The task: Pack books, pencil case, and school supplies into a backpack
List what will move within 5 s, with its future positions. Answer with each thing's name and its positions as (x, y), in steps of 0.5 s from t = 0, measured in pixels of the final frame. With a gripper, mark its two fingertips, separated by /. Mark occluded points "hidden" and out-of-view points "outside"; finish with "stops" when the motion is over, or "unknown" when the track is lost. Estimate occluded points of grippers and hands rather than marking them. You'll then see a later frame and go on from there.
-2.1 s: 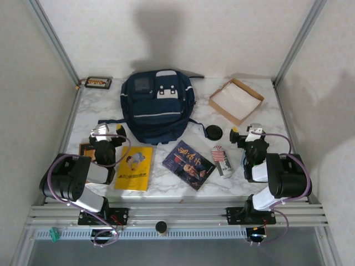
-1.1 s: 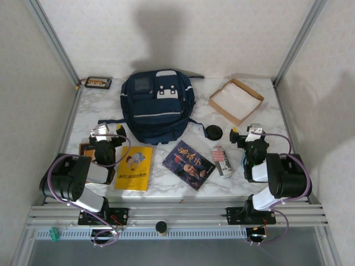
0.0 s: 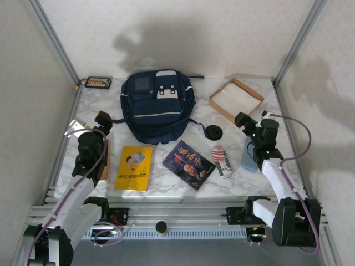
navy blue backpack: (158, 106) (158, 106) (157, 106) (150, 106) (141, 107) (141, 107) (143, 106) (148, 104) (154, 101) (155, 104) (153, 106)
left gripper: (85, 124)/(100, 111) (131, 126)/(137, 120) (150, 135)/(155, 126) (144, 129)/(148, 120) (142, 127)/(146, 118) (155, 132)/(158, 123) (160, 133)/(163, 125) (160, 130)/(163, 122) (161, 126)/(163, 118) (157, 126)/(160, 117) (164, 128)/(167, 124)
right gripper: (239, 114)/(252, 121) (195, 115)/(201, 124) (174, 115)/(179, 123) (161, 119)/(166, 126) (156, 116)/(161, 123) (171, 104)/(174, 111) (170, 100)/(174, 106) (174, 99)/(178, 103) (179, 97)/(181, 101) (177, 105)/(180, 108) (176, 106)/(178, 109)

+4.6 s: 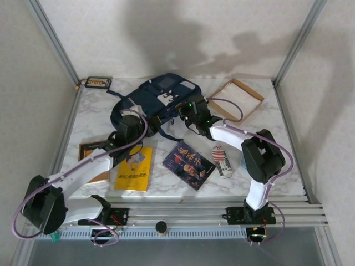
left gripper: (156, 126)/(159, 117) (166, 128)/(169, 125) (168, 128)/(171, 128) (166, 126)/(169, 126) (165, 124)/(167, 124) (166, 121)/(168, 121) (167, 118)/(169, 118) (166, 121)/(168, 122) (165, 124)/(168, 125) (172, 119)/(174, 120) (170, 115)/(173, 116)

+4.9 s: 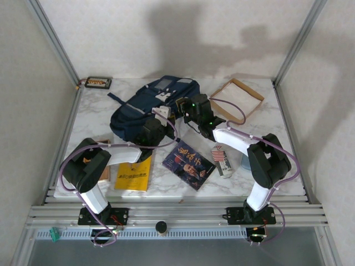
navy blue backpack: (153, 108) (155, 108) (157, 108) (159, 108) (160, 108) (161, 109) (168, 109) stops
left gripper: (171, 114)/(174, 115) (167, 120)/(169, 121) (162, 126)/(164, 127) (158, 132)/(160, 133) (160, 132)/(162, 134) (162, 133)/(164, 134) (155, 135)/(157, 136) (160, 134)/(162, 135) stops
right gripper: (176, 101)/(179, 104) (180, 100)/(183, 106) (183, 99)/(187, 108) (187, 98)/(191, 110) (181, 110)/(186, 120) (175, 121)/(181, 129) (186, 114)/(189, 117) (181, 112)/(188, 122) (174, 119)/(183, 130) (172, 125)/(177, 134) (171, 131)/(172, 138)

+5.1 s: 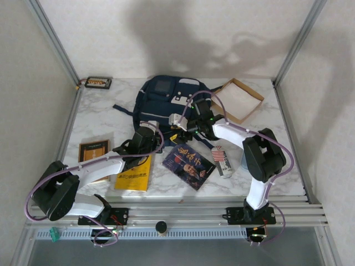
navy blue backpack: (170, 110) (172, 112) (175, 114) (176, 115) (176, 115) (170, 115) (152, 111) (151, 110) stops
left gripper: (161, 132)/(163, 134) (156, 130)/(157, 132) (151, 128)/(152, 130) (148, 127)/(149, 129) (147, 127)/(148, 128) (137, 122)/(138, 124) (121, 120)/(122, 120) (121, 122)/(124, 117) (138, 141)/(141, 132) (169, 172)/(173, 165) (176, 167)/(179, 160)
right gripper: (171, 132)/(171, 139) (172, 134)/(173, 141) (173, 137)/(174, 143) (168, 135)/(170, 141) (158, 128)/(159, 133) (158, 127)/(160, 131) (157, 126)/(159, 130) (161, 120)/(163, 131) (173, 129)/(176, 140) (188, 147)/(191, 155) (186, 152)/(190, 159)

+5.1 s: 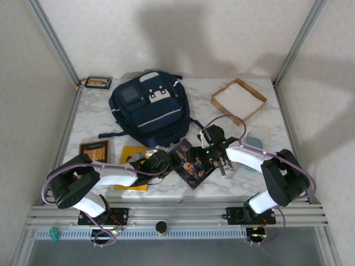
dark purple book: (190, 163) (185, 163) (183, 164) (182, 164) (182, 163) (185, 158) (186, 142) (187, 134) (189, 129) (194, 122) (197, 119)
left gripper: (176, 165)/(180, 157) (174, 167)/(177, 160) (172, 168)/(177, 162) (173, 168)/(177, 162) (174, 168)/(178, 162) (175, 162)/(179, 155) (177, 153)/(180, 144) (179, 147)/(182, 141) (182, 142)/(185, 138) (188, 135)/(191, 132) (190, 133)/(193, 127)
right gripper: (186, 152)/(190, 160) (187, 159)/(192, 165) (186, 162)/(192, 167) (187, 161)/(193, 167) (192, 160)/(195, 165) (194, 157)/(196, 161) (195, 142)/(197, 145) (198, 136)/(200, 139) (201, 133)/(203, 136) (202, 132)/(205, 135) (205, 130)/(207, 133)

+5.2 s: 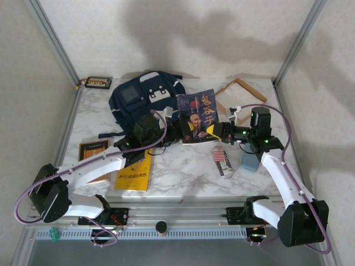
navy blue backpack: (150, 109) (150, 109) (151, 109) (151, 108) (151, 107) (150, 106) (154, 109) (159, 116) (159, 117) (159, 117) (157, 112)
dark purple book: (198, 117) (219, 116) (219, 116) (218, 116) (218, 116) (217, 118) (215, 120) (215, 123) stops
left gripper: (190, 132)/(194, 125) (179, 126)/(184, 116) (180, 131)/(185, 121) (180, 128)/(184, 123) (179, 125)/(182, 122) (179, 120)/(181, 118) (184, 124)/(187, 122) (189, 135)/(192, 133) (186, 138)/(190, 134) (187, 143)/(194, 136) (184, 134)/(188, 129)
right gripper: (206, 130)/(208, 133) (221, 126)/(223, 129) (221, 126)/(223, 129) (221, 126)/(223, 129) (221, 126)/(223, 129) (220, 128)/(222, 130) (218, 130)/(220, 133) (219, 132)/(220, 135) stops

